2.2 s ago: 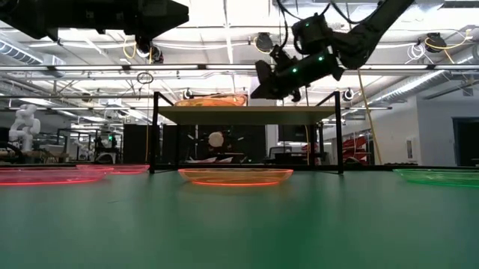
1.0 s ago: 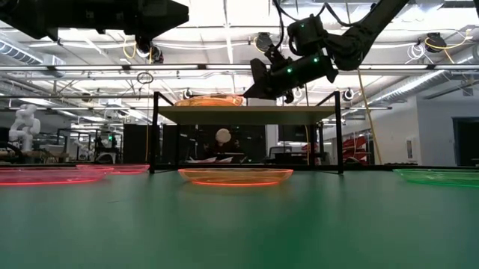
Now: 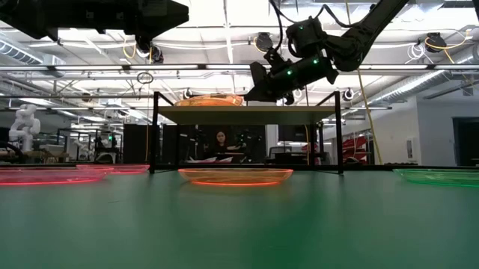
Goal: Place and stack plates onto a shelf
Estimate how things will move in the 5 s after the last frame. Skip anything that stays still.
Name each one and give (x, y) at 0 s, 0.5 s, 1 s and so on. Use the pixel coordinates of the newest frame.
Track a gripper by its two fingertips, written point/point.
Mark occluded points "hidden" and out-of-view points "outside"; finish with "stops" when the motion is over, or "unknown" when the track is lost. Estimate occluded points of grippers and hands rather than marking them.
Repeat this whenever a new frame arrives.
robot's left gripper: (189, 16)/(188, 9) (189, 16)/(188, 9) (187, 9)/(185, 2) (186, 6)/outside (180, 2)/outside (89, 52)/(79, 44) outside outside outside outside outside
robot's right gripper: (245, 96)/(245, 96) (241, 98)/(241, 98) (257, 38)/(257, 38) (329, 23)/(329, 23) (355, 29)/(355, 29) (357, 38)/(357, 38) (356, 43)/(356, 43) (356, 43)/(356, 43) (356, 44)/(356, 44) (356, 47)/(356, 47) (356, 49)/(356, 49)

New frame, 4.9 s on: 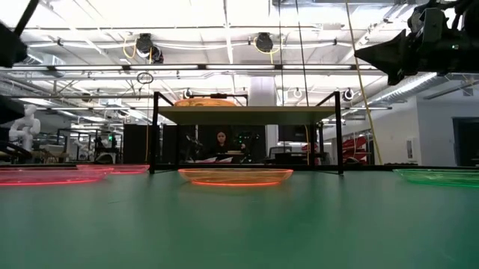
orange plate: hidden (54, 57) (161, 54) (189, 61) (199, 71) (208, 80) (208, 90) (205, 100) stops
robot's left gripper: outside (69, 76)/(69, 76) (156, 55)/(156, 55) (171, 52)/(171, 52) (188, 74)/(188, 74) (189, 77)/(189, 76) (181, 85)/(182, 84) (180, 86)/(184, 83) (181, 63)/(185, 58) (147, 24)/(148, 16) (136, 16)/(133, 6)

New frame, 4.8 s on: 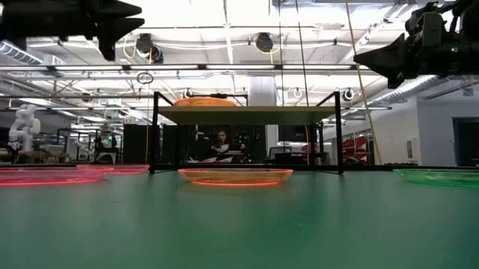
orange plate: (235, 176) (235, 176) (235, 176) (235, 176) (235, 176) (235, 176) (235, 176) (235, 176) (237, 131) (247, 58) (260, 26)
robot's left gripper: (145, 20)/(142, 10) (137, 24)/(133, 14) (138, 25)/(134, 15) (138, 26)/(134, 16) (139, 29)/(136, 20) (140, 33)/(137, 23) (140, 34)/(138, 25) (141, 35)/(138, 26) (141, 35)/(138, 26) (141, 36)/(138, 27) (142, 41)/(139, 31)
robot's right gripper: (355, 54)/(355, 54) (357, 38)/(357, 38) (360, 20)/(360, 20) (338, 31)/(338, 31) (308, 42)/(308, 42) (271, 39)/(270, 42) (248, 118)/(246, 119) (255, 179)/(252, 173) (242, 137)/(242, 137) outside outside

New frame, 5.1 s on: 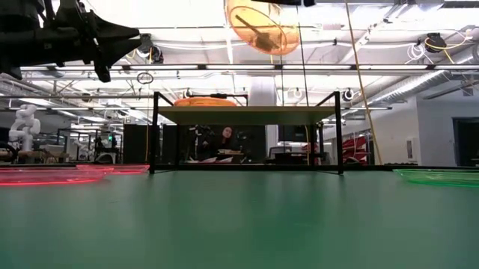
orange plate: (263, 24) (284, 75) (283, 95) (282, 106) stops
pink plate: (113, 169) (113, 169) (113, 169) (113, 169) (113, 169) (113, 169) (113, 169) (113, 169) (105, 168) (114, 130) (159, 70)
robot's left gripper: (142, 41)/(140, 32) (142, 41)/(140, 32) (142, 42)/(140, 33) (142, 42)/(140, 33) (144, 45)/(142, 36) (129, 103)/(131, 100) (115, 151)/(118, 154) (113, 165)/(115, 169) (111, 172)/(111, 172) (124, 126)/(124, 126) (149, 44)/(149, 44)
robot's right gripper: outside (265, 60)/(265, 60) (263, 84)/(263, 84) (266, 92)/(270, 92) outside outside outside outside outside outside outside

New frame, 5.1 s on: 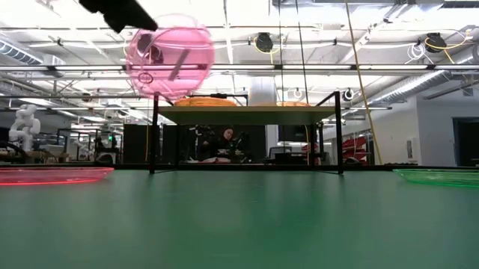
pink plate: (170, 58) (212, 31) (247, 55) (263, 65) (275, 48) (280, 64) (281, 77) (280, 80) (279, 84) (280, 98) (280, 98)
robot's left gripper: (158, 29)/(158, 29) (199, 11)/(199, 11) (241, 53)/(241, 53) (256, 66)/(256, 66) (265, 50)/(265, 51) (275, 68)/(275, 69) (275, 80)/(275, 80) (274, 82)/(274, 83) (273, 80)/(274, 81) (273, 78)/(274, 82) (269, 78)/(271, 82)
robot's right gripper: outside outside outside outside outside/(381, 7) (385, 14)/(380, 18) (383, 29)/(377, 32) stops

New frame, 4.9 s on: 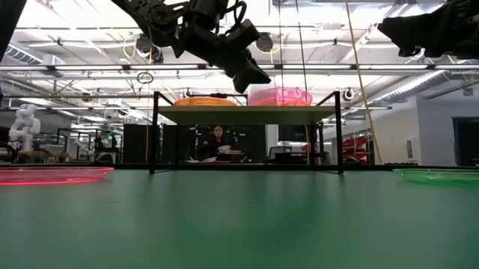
robot's left gripper: (268, 76)/(270, 79) (274, 75)/(275, 79) (270, 87)/(270, 89) (270, 83)/(270, 83) (270, 92)/(270, 92) (276, 80)/(276, 80) outside outside outside (151, 5)/(151, 5) (153, 12)/(153, 11)
robot's right gripper: (383, 29)/(377, 32) (383, 29)/(377, 32) (383, 29)/(377, 32) (383, 29)/(377, 32) (383, 29)/(377, 32) (383, 29)/(377, 32) (383, 30)/(377, 33) (387, 9)/(381, 14) outside (347, 27)/(344, 35) (392, 133)/(389, 139)

